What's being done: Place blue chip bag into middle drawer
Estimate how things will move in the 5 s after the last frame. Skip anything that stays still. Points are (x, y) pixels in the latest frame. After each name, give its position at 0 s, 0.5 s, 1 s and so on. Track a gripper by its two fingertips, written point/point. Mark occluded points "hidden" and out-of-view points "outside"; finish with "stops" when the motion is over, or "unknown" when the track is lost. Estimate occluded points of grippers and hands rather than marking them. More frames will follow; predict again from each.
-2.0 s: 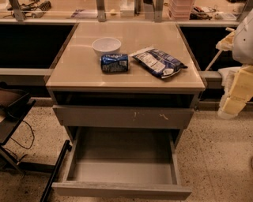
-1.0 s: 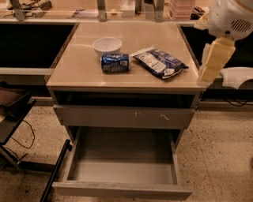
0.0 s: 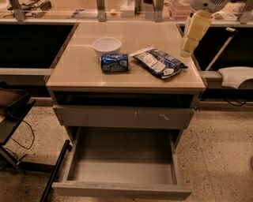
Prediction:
robot gripper with yellow fingers: (185, 54)/(180, 2) (179, 49)/(176, 2) (165, 51)/(161, 8) (167, 54)/(163, 15) (167, 58)/(165, 22) (166, 64)/(166, 30) (165, 69)/(167, 37) (161, 71)/(162, 43) (157, 72)/(157, 49) (154, 67)/(155, 54) (153, 64)/(155, 56)

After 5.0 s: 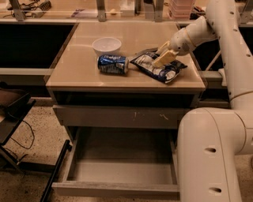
blue chip bag: (159, 65) (161, 64) (166, 61) (192, 40) (206, 32) (212, 35) (221, 49) (222, 76) (218, 82) (210, 89) (194, 102)
robot gripper with yellow fingers: (153, 64)/(155, 56) (155, 62)/(158, 55) (162, 58)/(164, 52) (189, 34)/(192, 28) (204, 24)/(208, 18) (212, 26)/(216, 20) (222, 41)/(228, 33) (221, 67)/(227, 58) (217, 73)/(222, 64) (208, 81)/(213, 73) (193, 95)/(197, 88)

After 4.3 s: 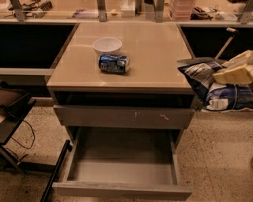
blue chip bag: (216, 85) (200, 98) (184, 110) (166, 126) (150, 144) (149, 146) (144, 151) (138, 158) (135, 161) (138, 159) (142, 157)
robot gripper with yellow fingers: (213, 77)/(218, 68) (198, 90)/(202, 83) (183, 104)/(186, 97) (165, 120)/(168, 115) (149, 140)/(152, 134) (147, 141)/(151, 136) (143, 146)/(146, 141) (137, 153)/(140, 148) (134, 156)/(137, 151) (137, 155)/(141, 150) (140, 153)/(144, 149)

